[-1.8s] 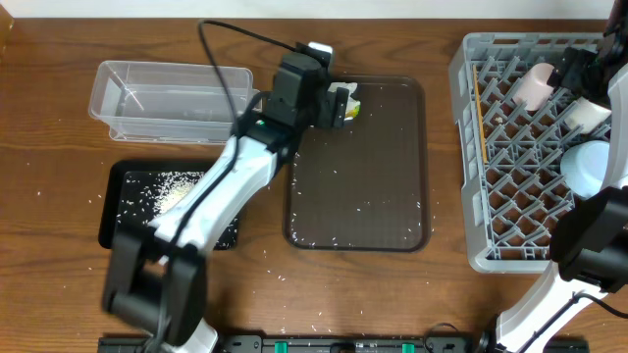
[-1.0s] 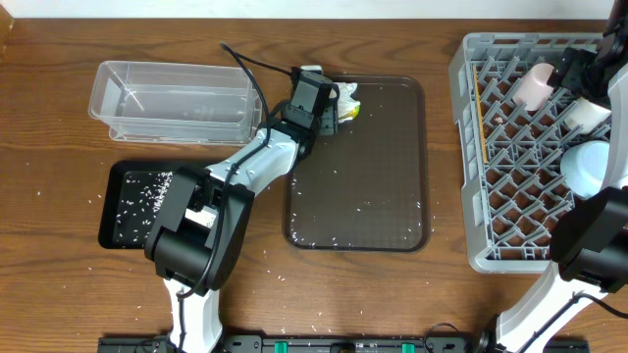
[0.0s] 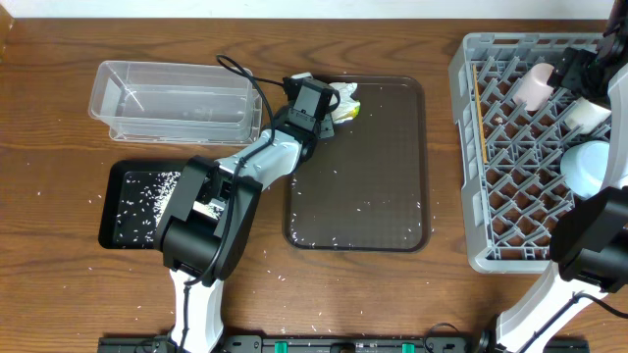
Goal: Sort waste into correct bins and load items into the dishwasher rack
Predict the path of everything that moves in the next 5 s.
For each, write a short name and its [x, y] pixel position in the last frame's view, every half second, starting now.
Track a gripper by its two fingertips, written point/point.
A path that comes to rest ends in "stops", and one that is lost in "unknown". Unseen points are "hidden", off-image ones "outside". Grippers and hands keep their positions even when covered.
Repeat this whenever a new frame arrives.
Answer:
crumpled white napkin: [337, 101] [337, 101] [316, 92] hidden [197, 84] hidden [179, 110] stops
yellow-green snack wrapper: [330, 114] [330, 114] [328, 114] [328, 114] [328, 114] [328, 114] [328, 114] [328, 114] [328, 114] [331, 113] [331, 87]
left gripper: [318, 103]/[330, 115] [320, 105]/[328, 113] [310, 90]/[319, 95] [269, 83]/[279, 87] [196, 83]/[214, 86] [192, 86]/[240, 93] [291, 103]/[325, 120] [297, 107]/[324, 126] [304, 108]/[322, 131] [310, 118]/[316, 127] [316, 106]/[323, 112]

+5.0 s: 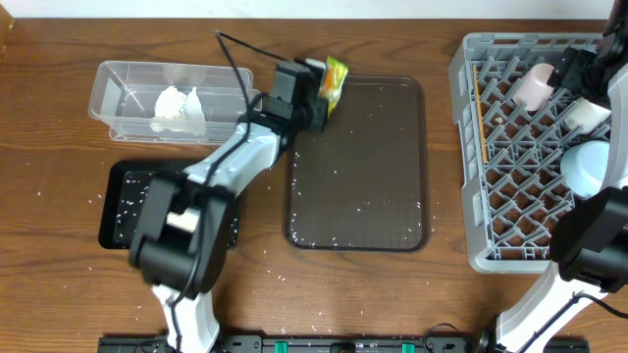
yellow-green snack wrapper: [331, 87] [216, 64] [215, 102] stops
left gripper: [316, 106]/[323, 112] [214, 80]/[223, 84] [181, 81]/[224, 107] [178, 115]/[220, 144] [173, 172]/[213, 206] [169, 217]/[209, 255] [173, 216]/[214, 253] [188, 204]/[242, 223] [187, 201]/[245, 208] [175, 200]/[234, 203] [165, 199]/[225, 199]

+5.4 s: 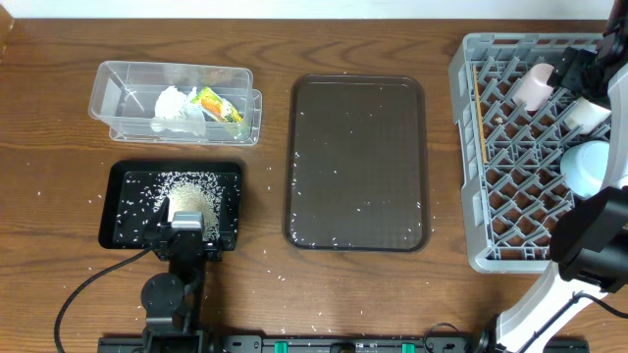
right gripper: [553, 78]/[591, 95] [553, 78]/[591, 95] [550, 75]/[589, 92] [534, 75]/[581, 91] [521, 100]/[578, 113] [499, 121]/[562, 132] [467, 150]/[530, 154] [453, 174]/[514, 174] [451, 187]/[511, 185] [448, 200]/[508, 196] [447, 205]/[507, 200]

